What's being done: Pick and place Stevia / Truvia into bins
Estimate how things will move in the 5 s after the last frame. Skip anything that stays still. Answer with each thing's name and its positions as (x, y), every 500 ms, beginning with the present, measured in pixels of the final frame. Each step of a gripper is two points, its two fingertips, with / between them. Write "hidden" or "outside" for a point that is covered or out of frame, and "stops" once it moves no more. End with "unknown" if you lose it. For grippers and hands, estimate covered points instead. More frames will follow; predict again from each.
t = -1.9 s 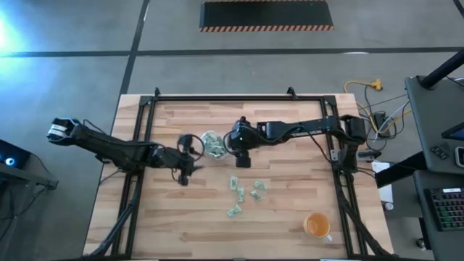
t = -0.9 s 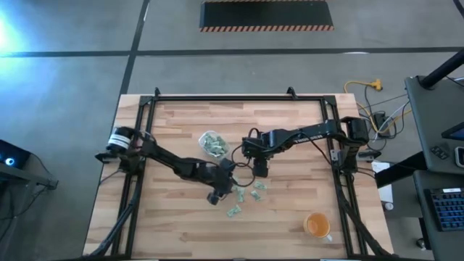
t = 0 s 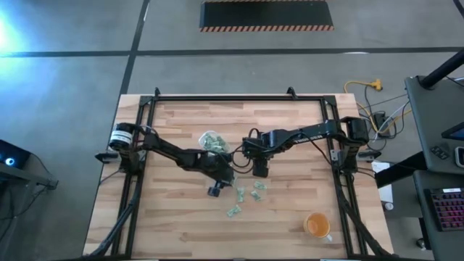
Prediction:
green sweetener packet: (231, 181) (230, 179) hidden hidden (214, 145) stops
robot's left gripper: (234, 179)/(232, 185) (232, 179)/(231, 182) (231, 178)/(230, 179) (221, 156)/(221, 157) (209, 140)/(209, 140) (210, 142)/(210, 145) (209, 137)/(211, 147) (201, 134)/(203, 143) (202, 132)/(205, 141) (203, 142)/(204, 152) (203, 143)/(204, 154)
robot's right gripper: (257, 161)/(257, 157) (257, 161)/(257, 157) (256, 160)/(256, 158) (256, 161)/(256, 158) (255, 161)/(255, 158) (254, 161)/(255, 158) (255, 161)/(255, 158) (254, 161)/(255, 158) (255, 161)/(255, 158) (259, 181)/(259, 179) (259, 186)/(259, 183)

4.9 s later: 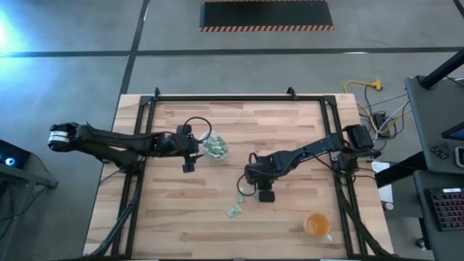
robot's left gripper: (203, 143)/(204, 153) (203, 144)/(204, 154) (203, 144)/(204, 154) (203, 144)/(204, 154) (203, 144)/(204, 154) (198, 145)/(199, 155) (189, 141)/(191, 152) stops
robot's right gripper: (259, 187)/(259, 184) (258, 187)/(258, 184) (260, 187)/(260, 182) (258, 184)/(258, 183) (229, 160)/(229, 160) (215, 147)/(215, 147) (208, 145)/(208, 145) (206, 144)/(206, 144) (209, 143)/(209, 143) (209, 145)/(209, 141) (215, 149)/(215, 142)

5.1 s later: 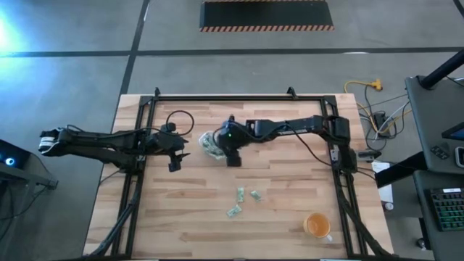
green sweetener packet: (255, 196) (255, 196) hidden hidden hidden hidden hidden hidden hidden (250, 191) (243, 181)
robot's left gripper: (188, 142)/(190, 152) (188, 143)/(190, 153) (193, 149)/(193, 159) (207, 167)/(205, 177) (214, 171)/(211, 181) (214, 178)/(210, 189) stops
robot's right gripper: (221, 153)/(221, 146) (238, 188)/(236, 182) (247, 198)/(246, 193) (255, 193)/(255, 189) (260, 199)/(260, 196) (255, 190)/(255, 188) (253, 199)/(252, 195) (254, 201)/(254, 194) (255, 202)/(254, 194) (256, 193)/(256, 191) (250, 186)/(250, 186)

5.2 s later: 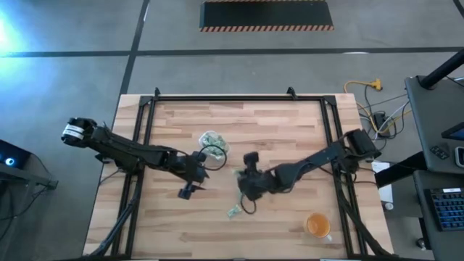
green sweetener packet: (238, 174) (228, 158) (220, 146) stops
robot's left gripper: (210, 178)/(206, 188) (192, 168)/(191, 178) (188, 161)/(188, 171) (188, 161)/(187, 171) (188, 161)/(188, 172) (189, 162)/(189, 172) (190, 162)/(189, 172) (207, 174)/(204, 185) (226, 187)/(221, 197) (233, 205)/(226, 214) (238, 210)/(231, 218)
robot's right gripper: (240, 171)/(240, 171) (224, 148)/(224, 148) (224, 148)/(224, 148) (225, 150)/(225, 150) (223, 151)/(223, 145) (224, 152)/(224, 149) (221, 150)/(221, 147) (243, 153)/(243, 151) (259, 172)/(259, 169) (263, 172)/(263, 170) (264, 172)/(264, 170)

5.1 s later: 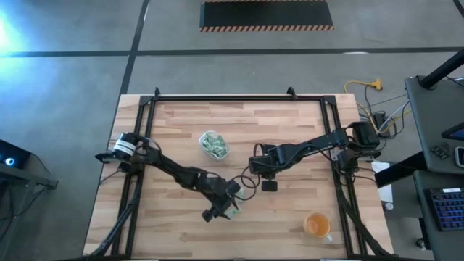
green sweetener packet: (234, 211) (233, 210) (231, 208) (231, 207) hidden hidden hidden hidden hidden (215, 145) (214, 143)
robot's left gripper: (238, 210)/(231, 219) (239, 209)/(232, 217) (237, 208)/(230, 215) (231, 201)/(227, 208) (228, 194)/(224, 201) (228, 195)/(224, 200) (225, 197)/(225, 198) (223, 190)/(223, 190) (218, 162)/(218, 162) (215, 143)/(215, 143) (213, 140)/(213, 140)

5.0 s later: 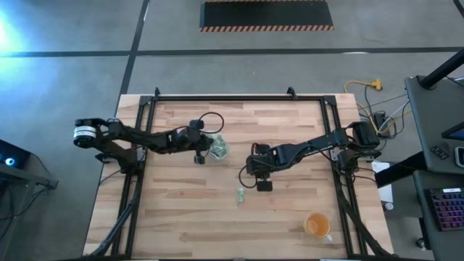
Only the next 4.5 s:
robot's left gripper: (213, 140)/(213, 140) (213, 138)/(213, 139) (212, 135)/(213, 142) (213, 132)/(214, 141) (204, 135)/(206, 145) (200, 140)/(201, 151) stops
robot's right gripper: (255, 172)/(255, 170) (255, 172)/(255, 170) (255, 172)/(255, 170) (254, 172)/(254, 170) (245, 182)/(244, 180) (242, 199)/(241, 197) (240, 200)/(239, 198) (239, 198)/(237, 193) (239, 197)/(236, 189) (240, 194)/(238, 187)

